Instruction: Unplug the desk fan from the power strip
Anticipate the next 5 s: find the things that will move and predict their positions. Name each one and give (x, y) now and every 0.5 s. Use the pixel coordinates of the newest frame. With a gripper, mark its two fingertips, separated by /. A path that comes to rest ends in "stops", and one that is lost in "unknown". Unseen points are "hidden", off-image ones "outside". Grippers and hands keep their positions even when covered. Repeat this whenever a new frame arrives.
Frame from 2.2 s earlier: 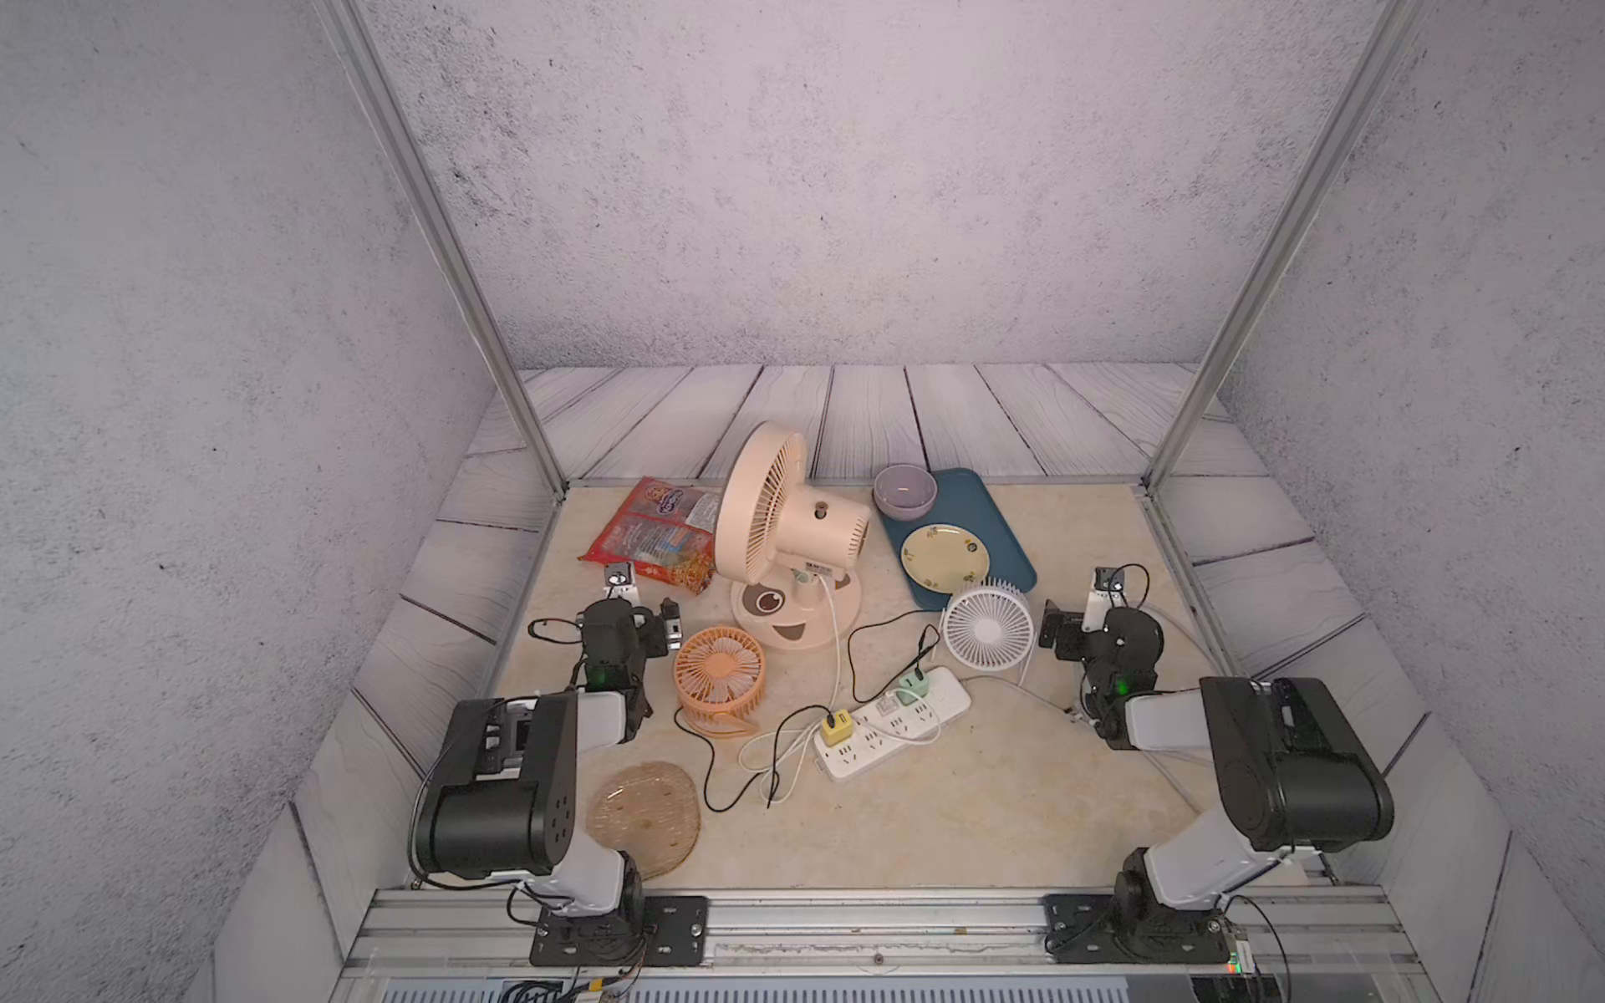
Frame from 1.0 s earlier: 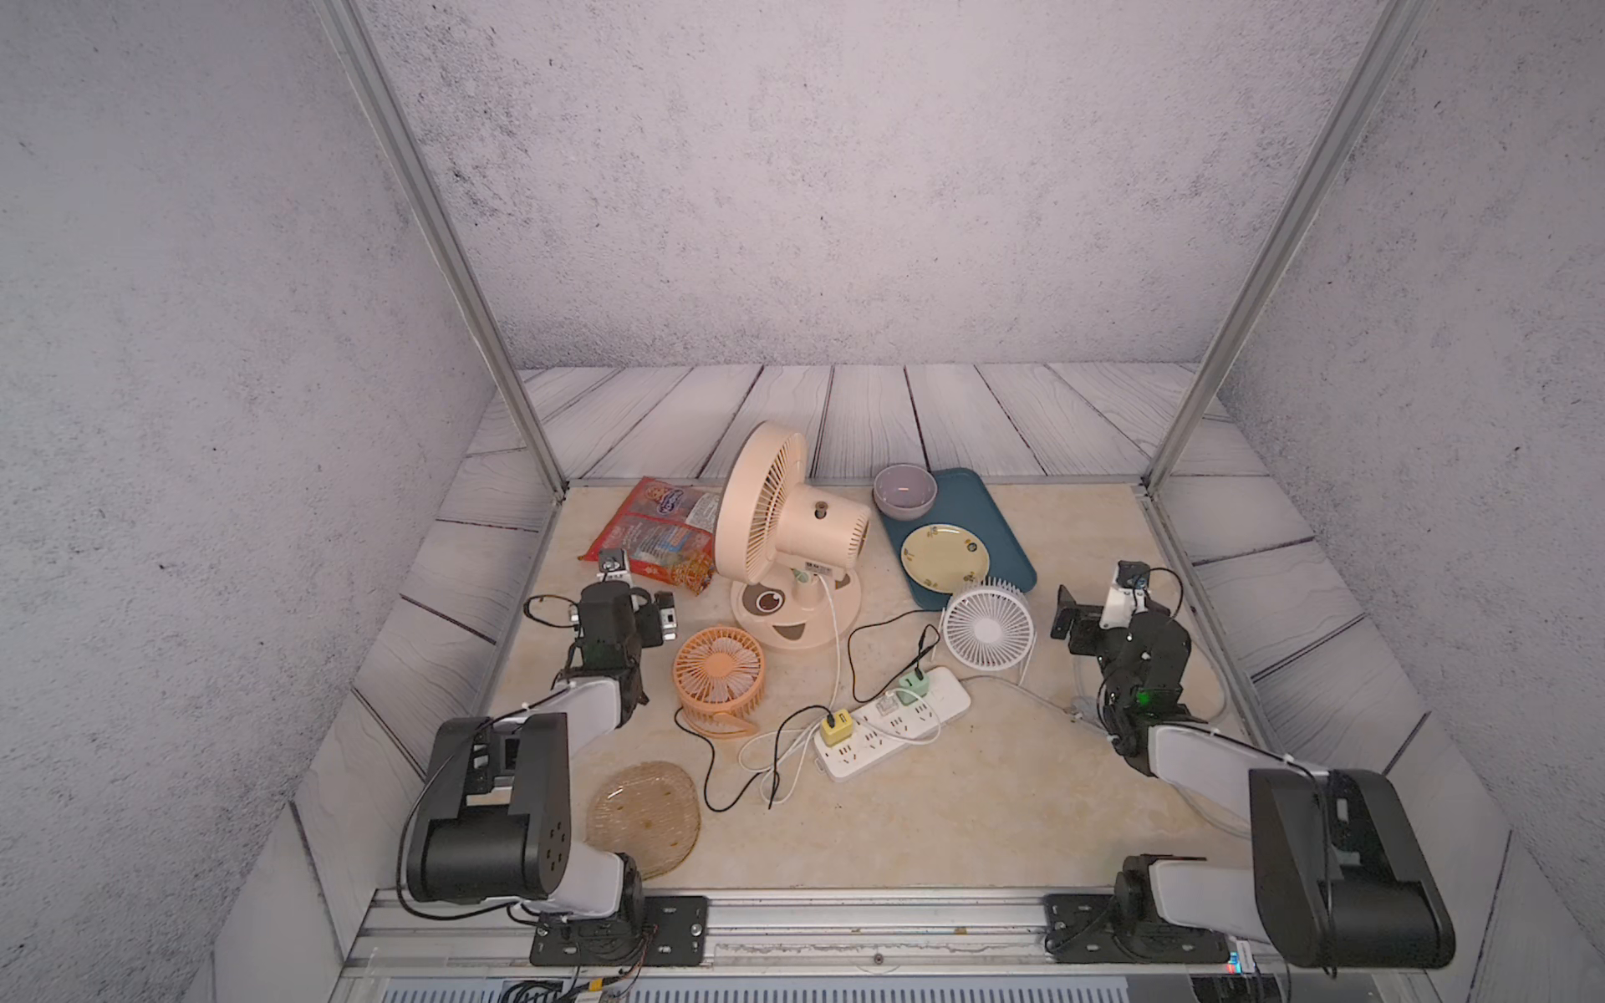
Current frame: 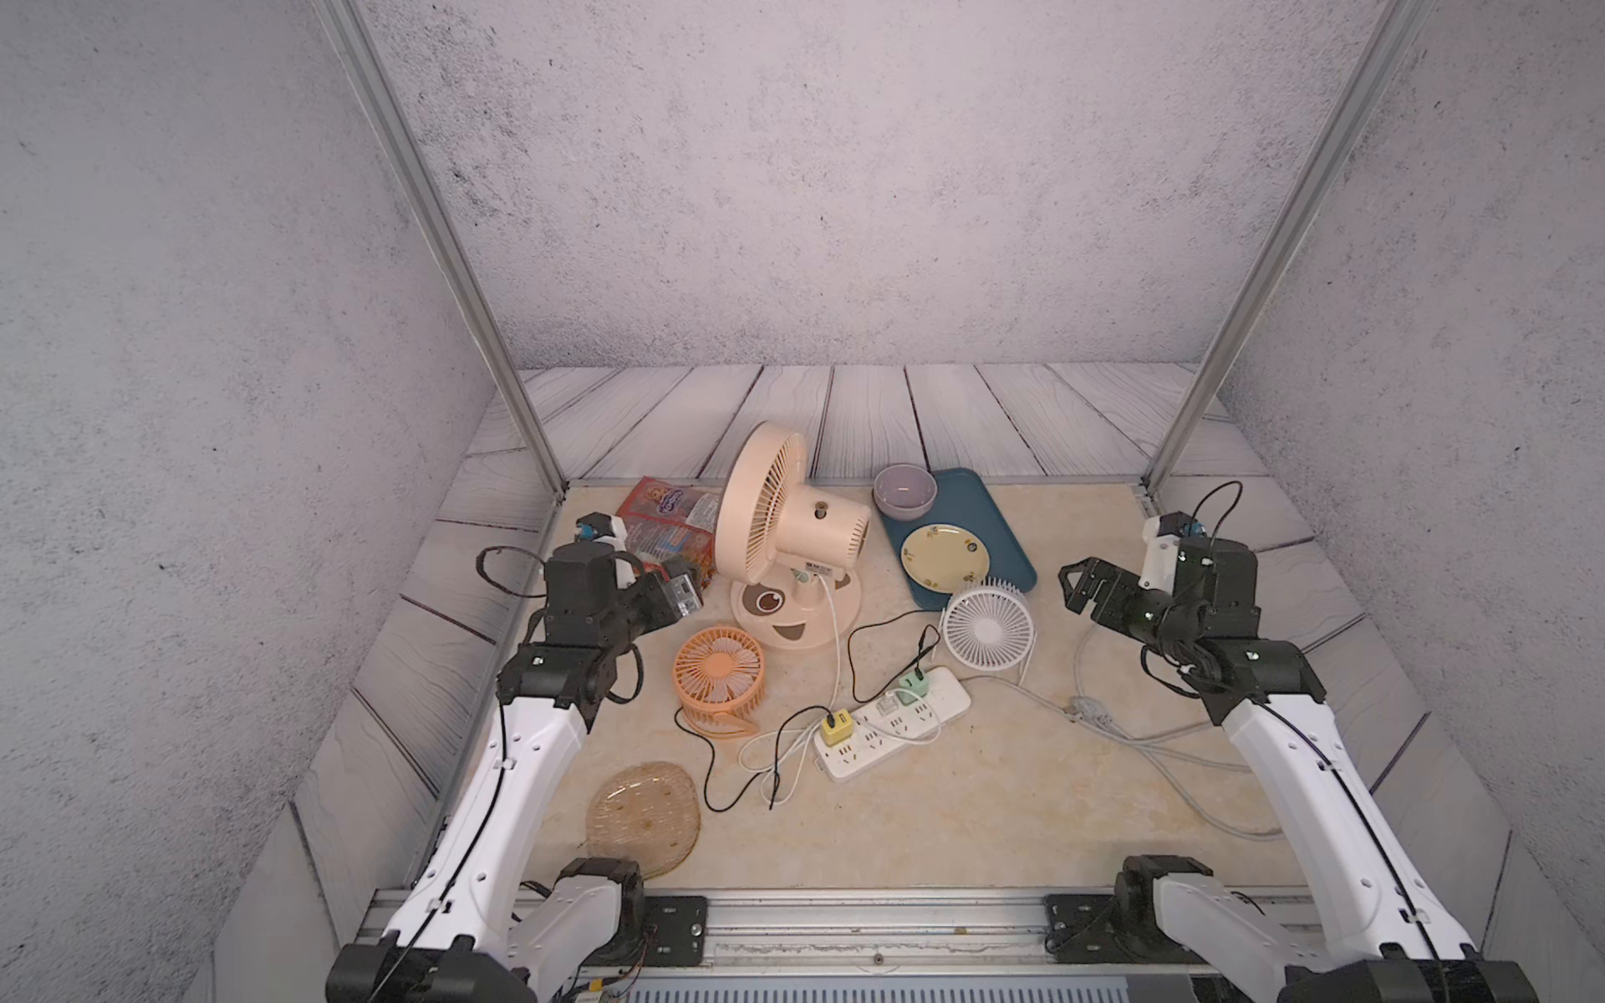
yellow plug adapter: (835, 727) (835, 727) (835, 727) (835, 727) (835, 727) (835, 727) (835, 727) (836, 728) (837, 729) (851, 738) (865, 744)
left gripper: (647, 562)/(695, 584) (772, 624)/(780, 674) (814, 646)/(810, 699) (835, 658)/(826, 709) (856, 670)/(842, 718) (862, 680)/(845, 724) (851, 692)/(847, 729) (842, 702)/(850, 732) (834, 710)/(852, 734) (844, 720)/(865, 738) (857, 729)/(880, 742)
right gripper: (1063, 582)/(1088, 567) (1005, 621)/(1024, 598) (986, 645)/(1012, 638) (977, 664)/(1014, 681) (967, 683)/(1015, 724) (957, 685)/(1002, 730) (939, 691)/(978, 736) (929, 696)/(966, 742) (922, 701)/(957, 748) (946, 708)/(985, 752) (955, 718)/(996, 757)

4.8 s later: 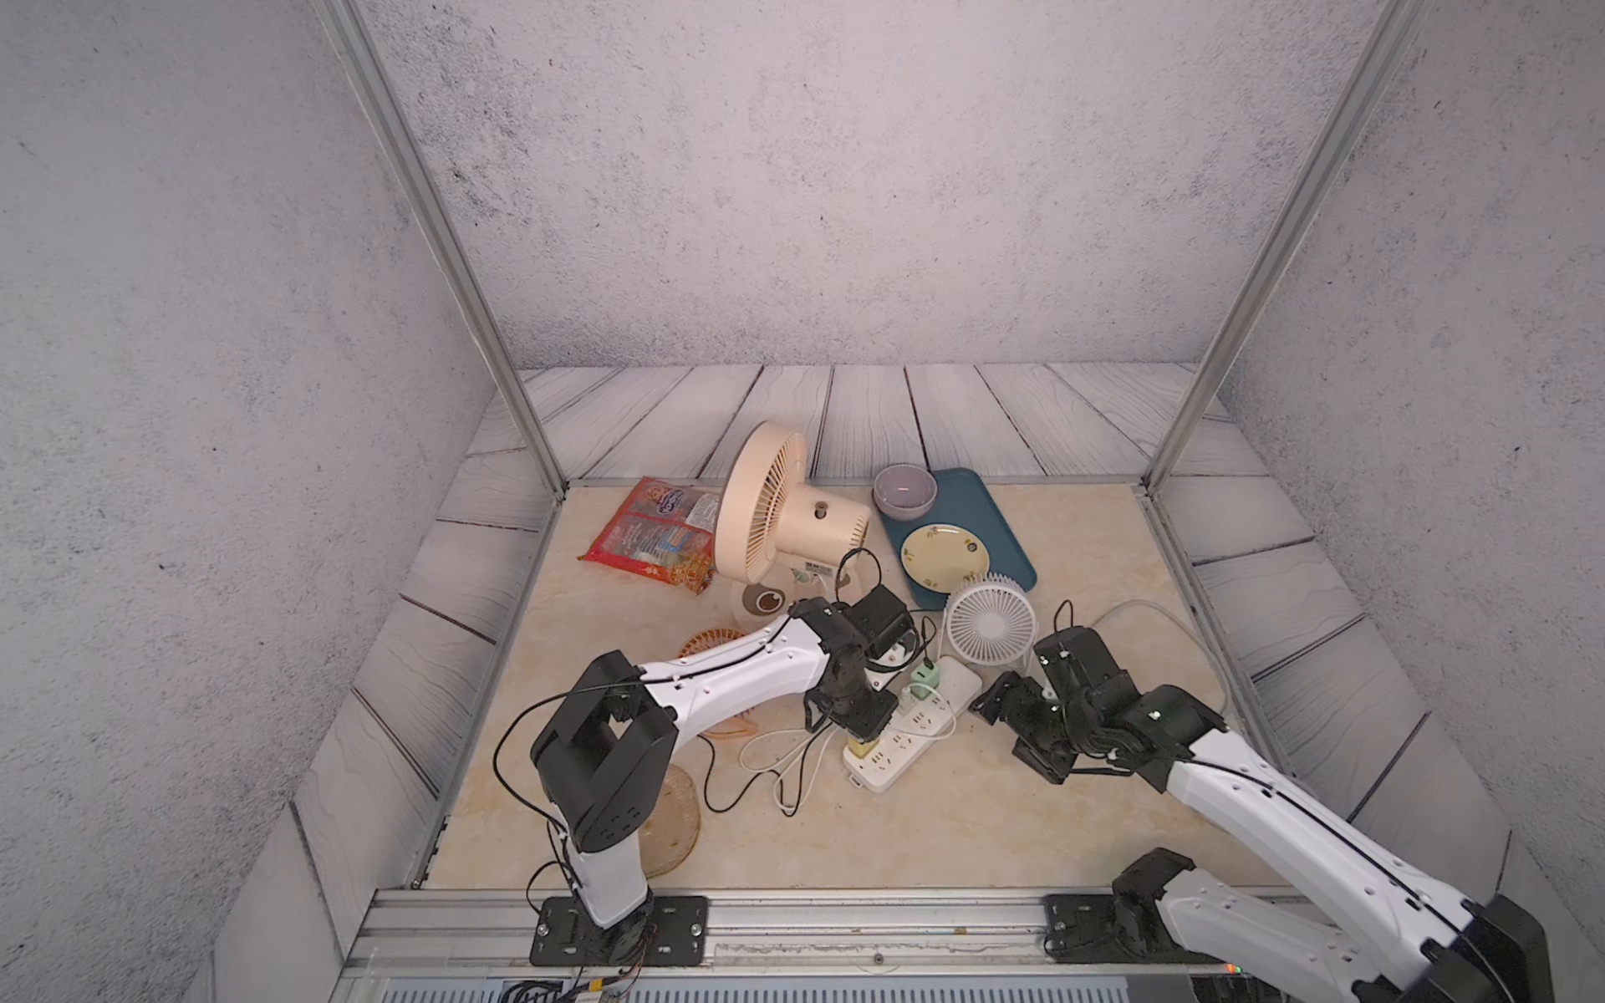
yellow plug adapter: (860, 742) (873, 747) (875, 748) (878, 749) (880, 750) hidden hidden hidden hidden (750, 690) (670, 680)
small orange fan: (720, 675) (720, 675) (720, 675) (720, 675) (720, 675) (720, 675) (720, 675) (714, 674) (701, 673) (687, 672) (610, 659)
left gripper: (853, 725)/(875, 740) (863, 735)/(888, 745) (864, 736)/(890, 746) (866, 738)/(893, 747) (863, 737)/(890, 745) (842, 723)/(864, 732) (820, 708)/(838, 720) (797, 695)/(812, 708) (771, 685)/(785, 699) (745, 675)/(757, 690) (665, 665)/(675, 680)
right gripper: (973, 710)/(1018, 752) (928, 730)/(963, 765) (922, 739)/(951, 769) (915, 748)/(940, 774) (912, 753)/(933, 777) (922, 746)/(949, 774) (932, 739)/(964, 771) (948, 732)/(983, 767) (973, 726)/(1010, 760) (998, 720)/(1036, 752) (1003, 720)/(1038, 752)

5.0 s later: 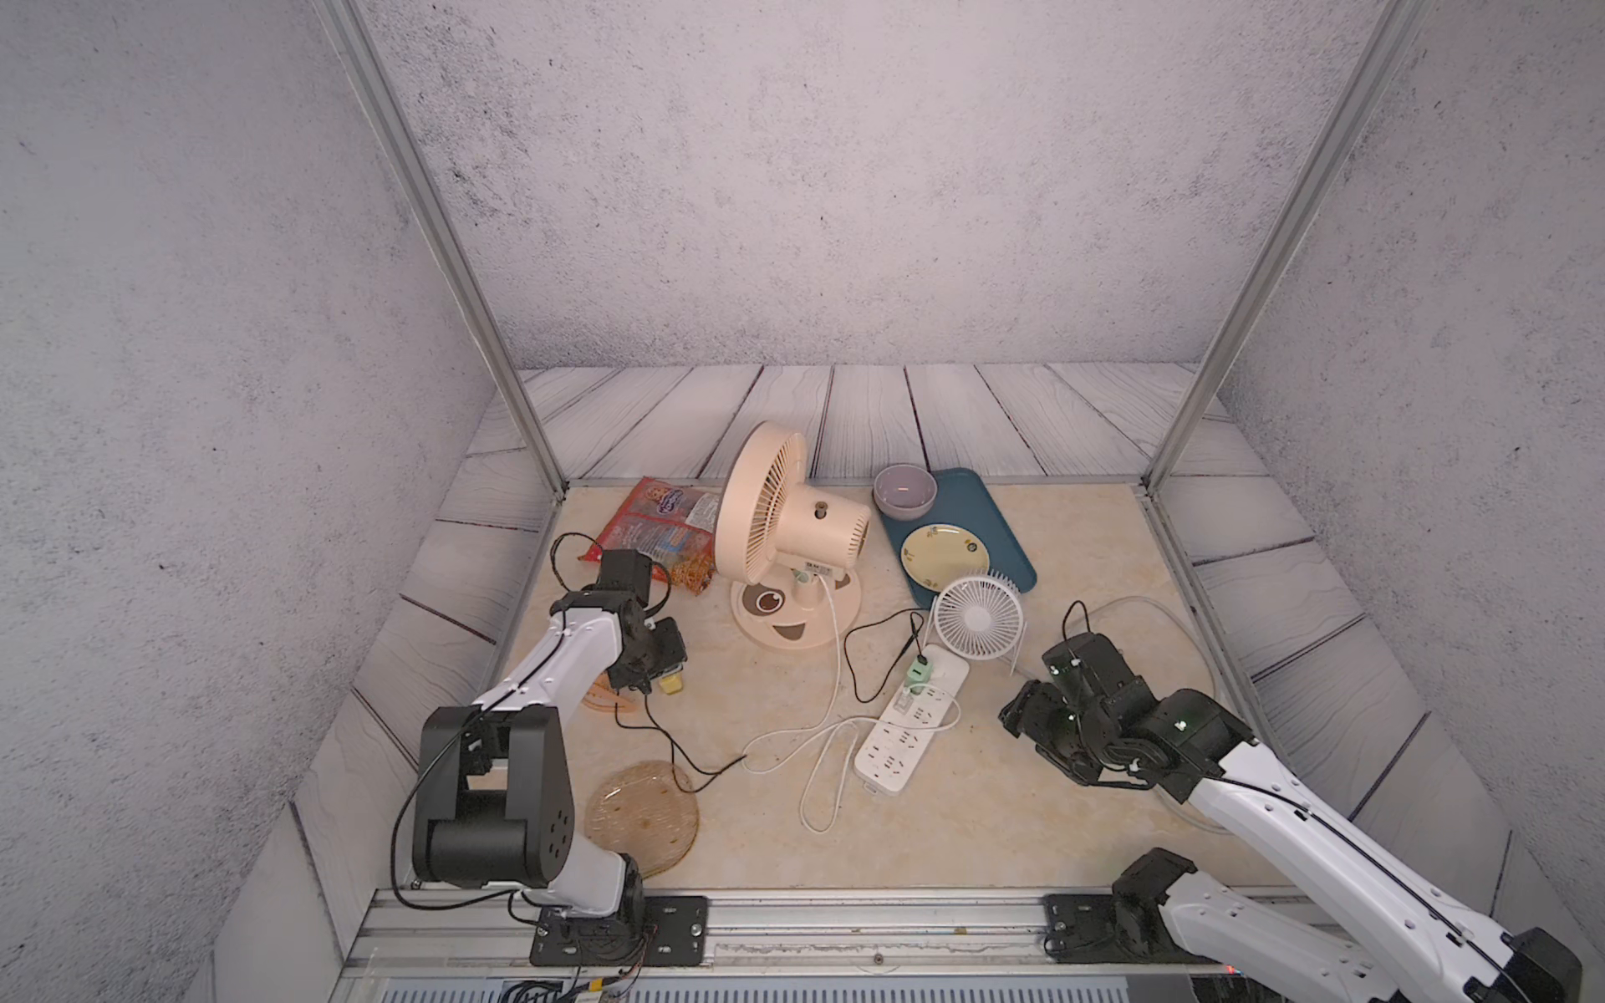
small orange fan: (609, 659) (587, 647) stops
left gripper: (665, 664)/(675, 680) (655, 624)/(682, 649) (665, 579)/(685, 614) (798, 617)/(802, 660) (877, 650)/(867, 694) (898, 665)/(885, 705) (908, 676)/(895, 712) (915, 685)/(903, 717) (915, 690)/(903, 715) stops
right gripper: (1003, 720)/(1038, 752) (1011, 722)/(1046, 752) (1003, 697)/(1031, 717) (968, 682)/(993, 692) (979, 674)/(1014, 699) (975, 674)/(1010, 704) (966, 675)/(996, 706) (955, 677)/(983, 707) (950, 680)/(971, 710) (946, 692)/(963, 722) (946, 700)/(963, 730)

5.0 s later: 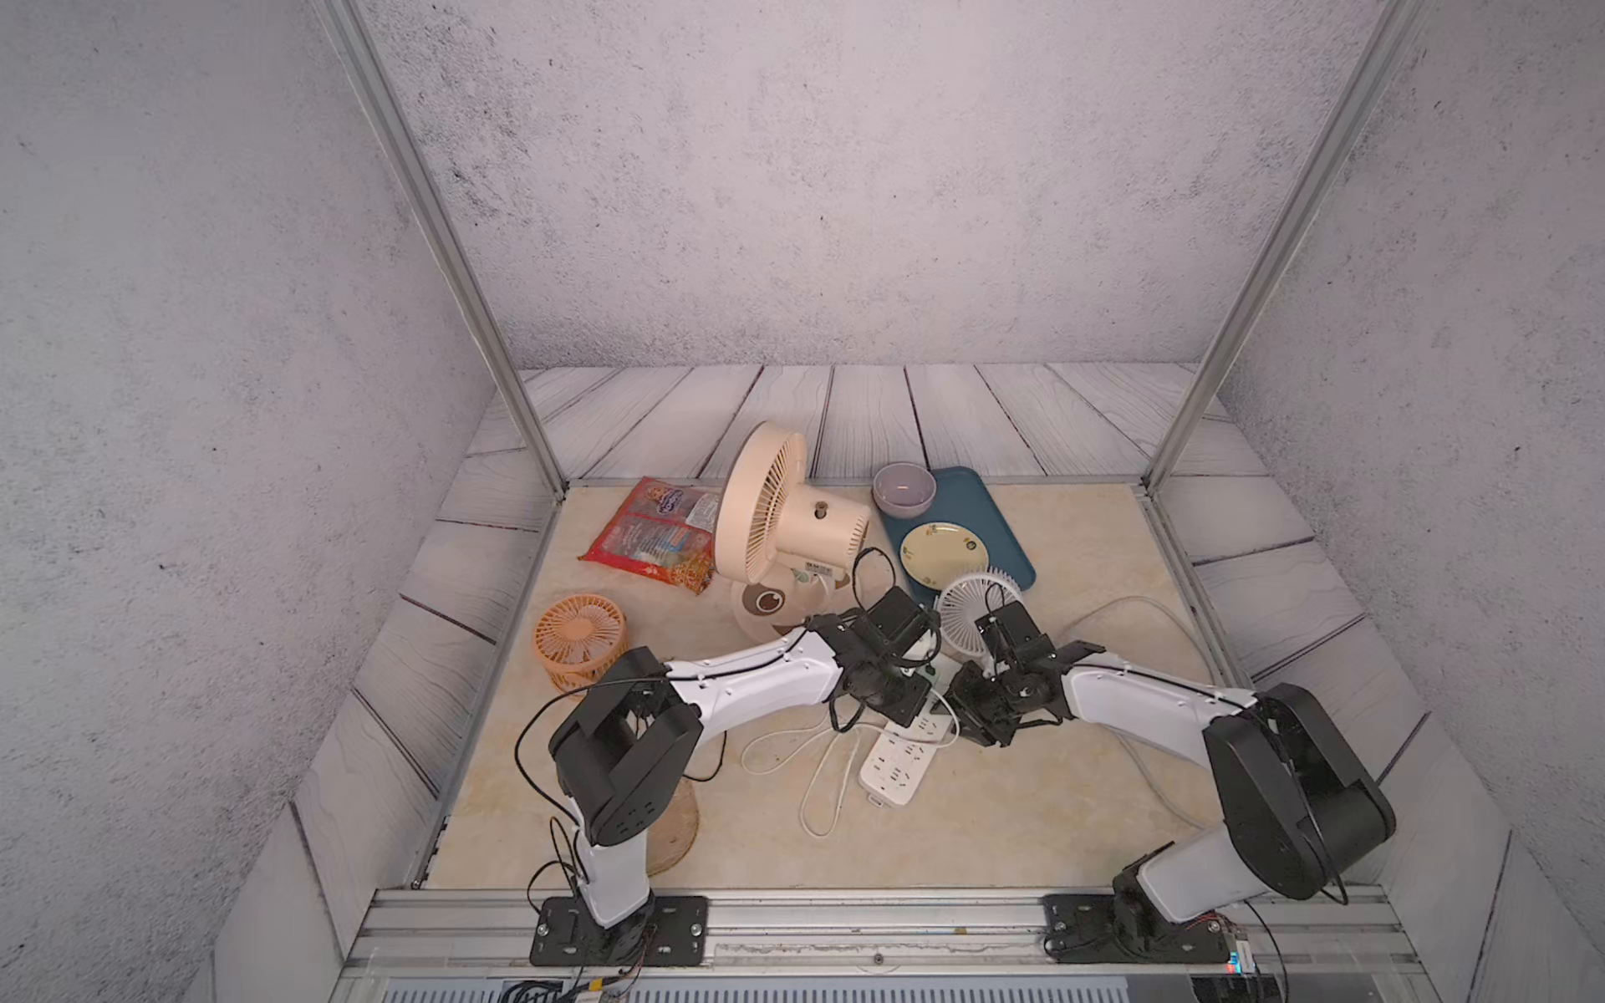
left gripper: (915, 702)/(903, 722) (913, 705)/(900, 727) (905, 710)/(893, 732) (902, 708)/(891, 732) (875, 684)/(862, 711) (730, 638)/(726, 662) (687, 586)/(689, 609) (725, 620)/(725, 643) (782, 632)/(780, 654) (774, 611)/(778, 648) (815, 623)/(814, 663)
right gripper: (946, 700)/(963, 730) (940, 700)/(958, 732) (935, 700)/(953, 732) (933, 700)/(950, 735) (935, 698)/(954, 733) (953, 687)/(988, 724) (986, 680)/(1023, 712) (1002, 694)/(1038, 725) (1001, 697)/(1036, 727) (1001, 697)/(1036, 727) (985, 698)/(1020, 729)

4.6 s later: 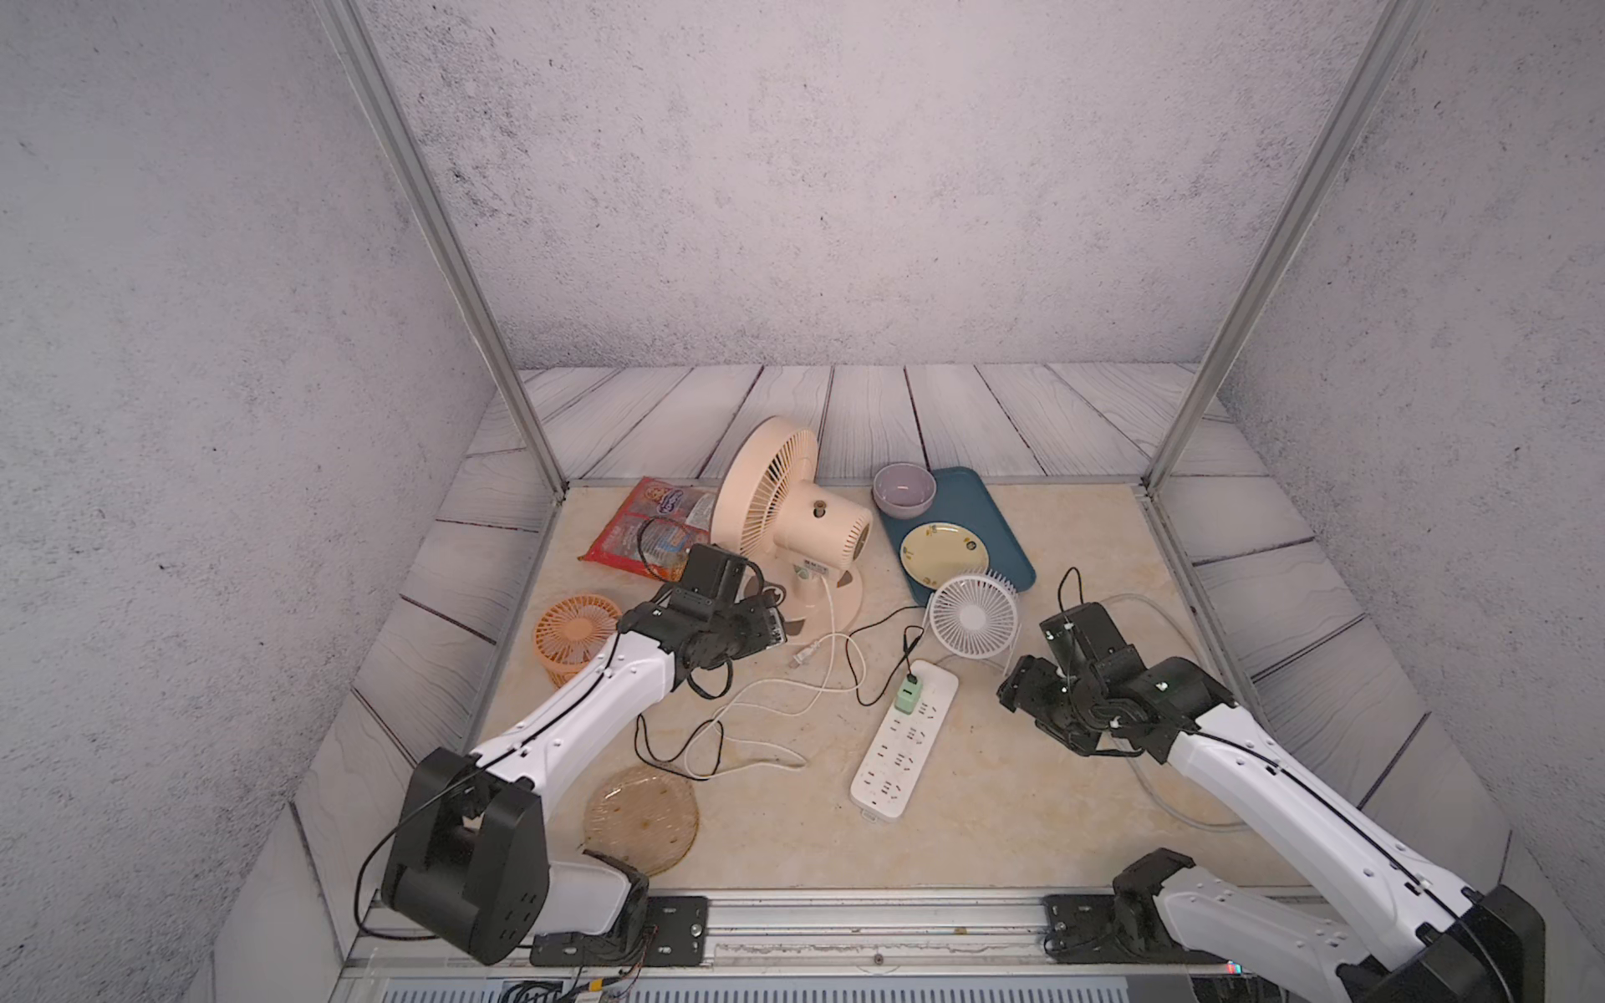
left gripper: (772, 607)/(777, 647) (826, 627)/(823, 667) (879, 647)/(869, 687) (933, 667)/(915, 707) (930, 671)/(914, 706) (927, 675)/(913, 705) (925, 677)/(913, 705) (924, 677)/(911, 703) (927, 661)/(914, 688) (930, 652)/(917, 683) (929, 667)/(914, 700)
right gripper: (1001, 697)/(1036, 727) (981, 699)/(1017, 730) (962, 700)/(997, 732) (943, 702)/(978, 735) (939, 703)/(967, 735) (935, 704)/(957, 735) (932, 705)/(948, 735) stops

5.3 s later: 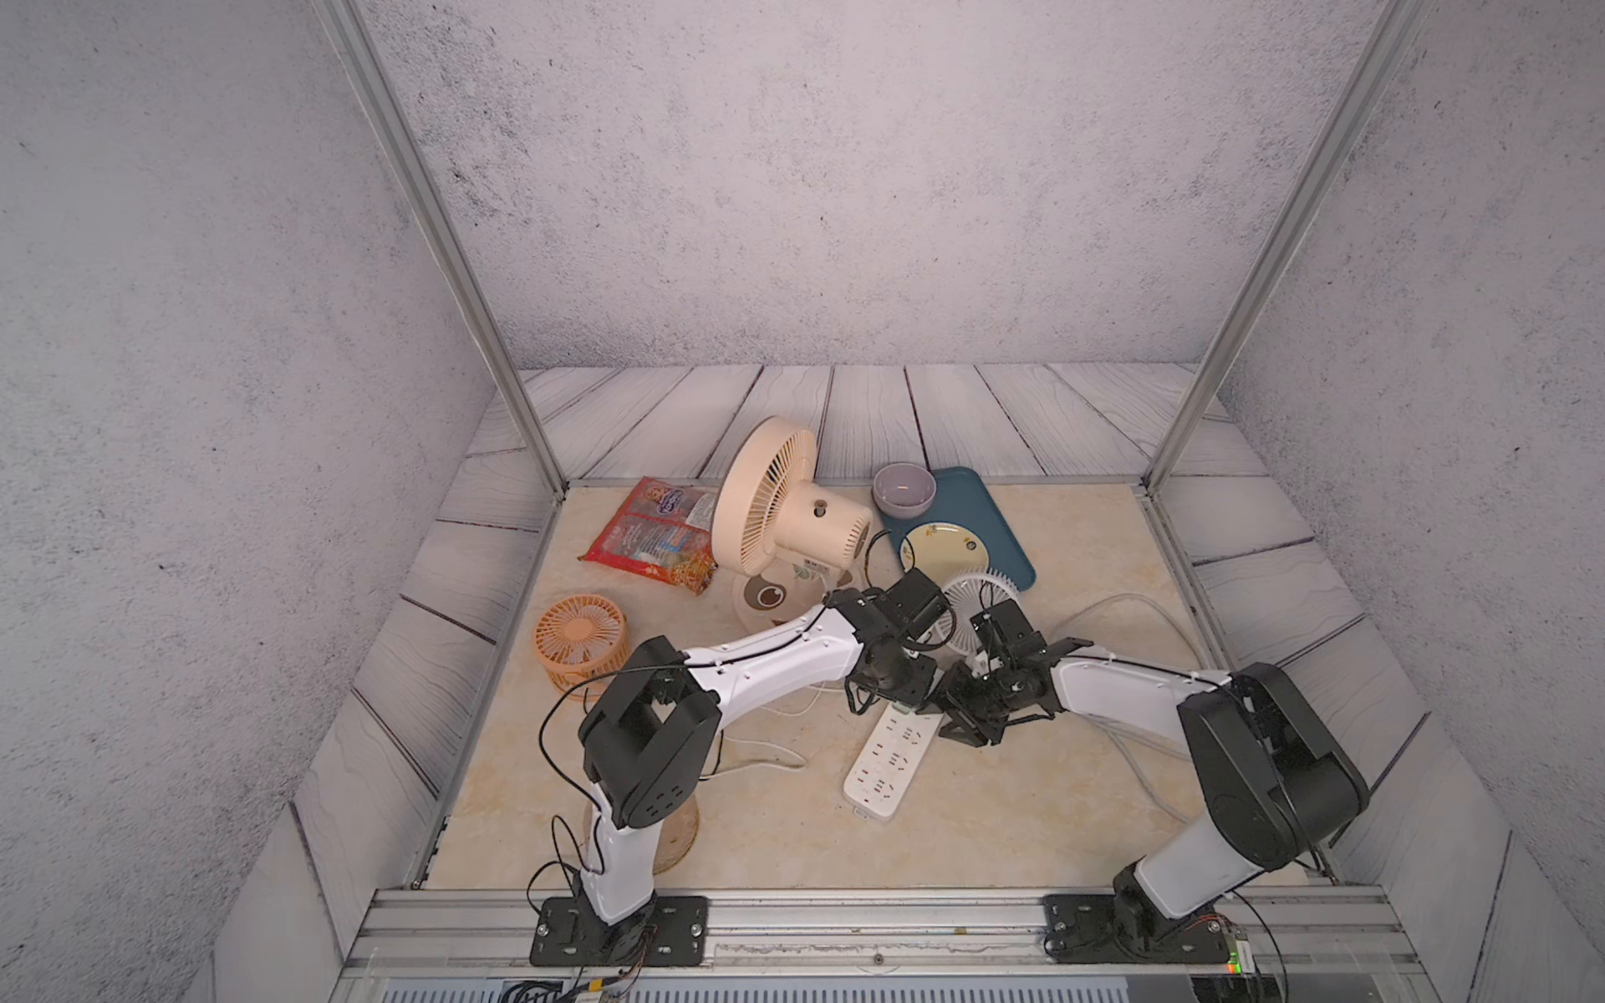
green plug adapter: (905, 692) (905, 692) (904, 692) hidden hidden hidden hidden (918, 619) stops
small orange fan: (582, 642) (582, 642) (582, 642) (582, 642) (582, 642) (582, 642) (582, 642) (582, 642) (582, 642) (582, 639) (592, 597)
left gripper: (928, 672)/(913, 705) (924, 678)/(911, 707) (921, 681)/(909, 707) (924, 665)/(911, 689) (911, 628)/(900, 649) (913, 608)/(902, 628) (941, 604)/(927, 631) (903, 609)/(890, 656) (728, 634)/(752, 673) (567, 639)/(642, 642) (587, 607)/(662, 607)
right gripper: (925, 705)/(943, 735) (925, 705)/(943, 735) (923, 705)/(940, 733) (917, 706)/(938, 732) (934, 697)/(965, 728) (980, 698)/(1017, 732) (1042, 716)/(1075, 746) (1062, 699)/(1098, 715) (1060, 655)/(1108, 656) (1066, 632)/(1121, 639) (1071, 619)/(1126, 629)

